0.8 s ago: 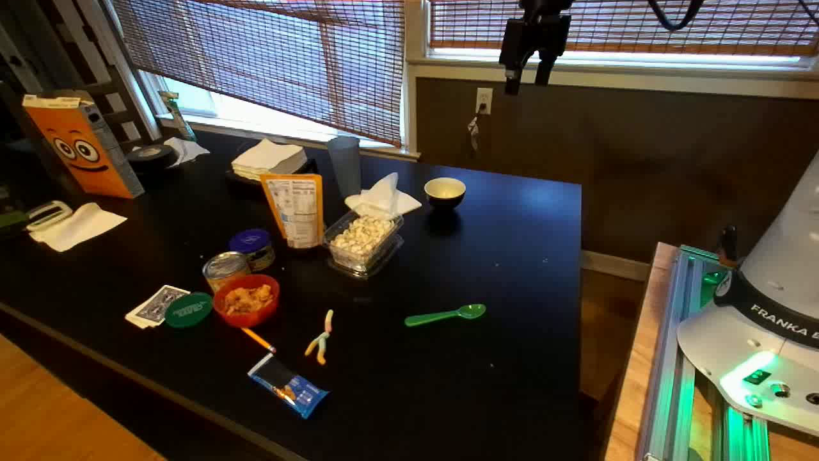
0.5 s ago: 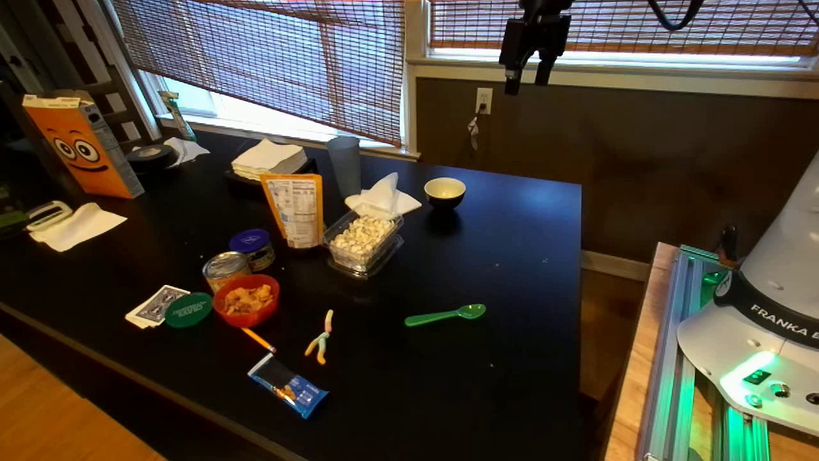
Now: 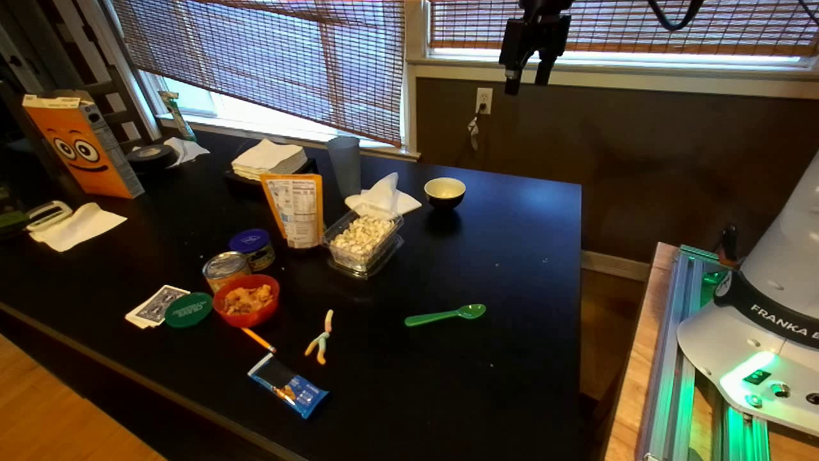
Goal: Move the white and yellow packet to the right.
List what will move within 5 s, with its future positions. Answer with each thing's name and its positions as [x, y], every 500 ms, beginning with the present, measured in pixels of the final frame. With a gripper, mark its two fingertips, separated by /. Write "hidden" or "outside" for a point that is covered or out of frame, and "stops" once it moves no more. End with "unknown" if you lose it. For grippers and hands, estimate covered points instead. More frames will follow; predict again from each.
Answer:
white and yellow packet: [296, 209] [296, 209] [296, 209] [296, 209] [296, 209] [296, 209] [296, 209] [295, 209] [294, 209] [292, 212] [265, 169]
gripper: [540, 85]/[512, 93] [534, 91]/[506, 100] [464, 126]/[433, 126] [390, 134]/[355, 132] [370, 136]/[334, 136] [354, 129]/[319, 128] [330, 133]/[302, 139] [324, 156]/[302, 165] [316, 178]/[301, 185] [302, 184]/[299, 186] [272, 143]/[271, 143]

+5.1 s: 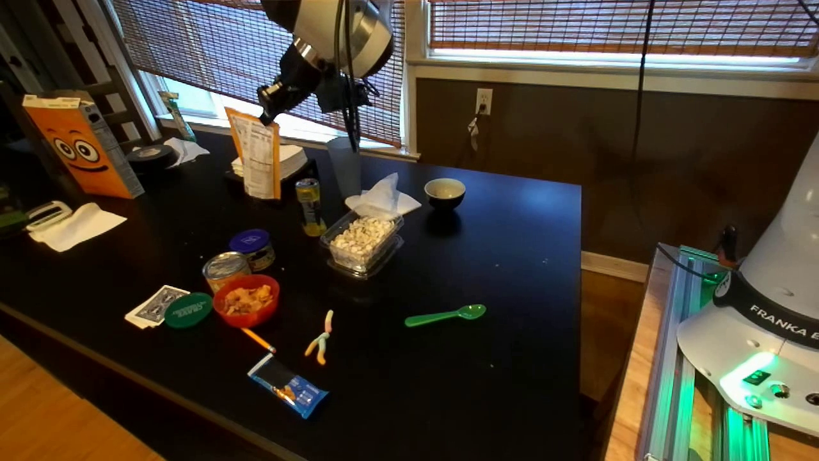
white and yellow packet: [256, 155] [302, 127] [324, 115] [333, 111] [362, 98] [388, 100] [402, 114] [413, 125] [415, 138] [416, 144] [417, 150]
gripper: [266, 122]/[265, 122] [303, 96]/[302, 96] [325, 88]/[324, 88] [332, 86]/[332, 86] [369, 57]/[369, 57] [387, 65]/[387, 65] [400, 82]/[399, 82] [408, 94]/[407, 94] [411, 111]/[411, 111] [416, 122]/[416, 122] [411, 113]/[400, 113]

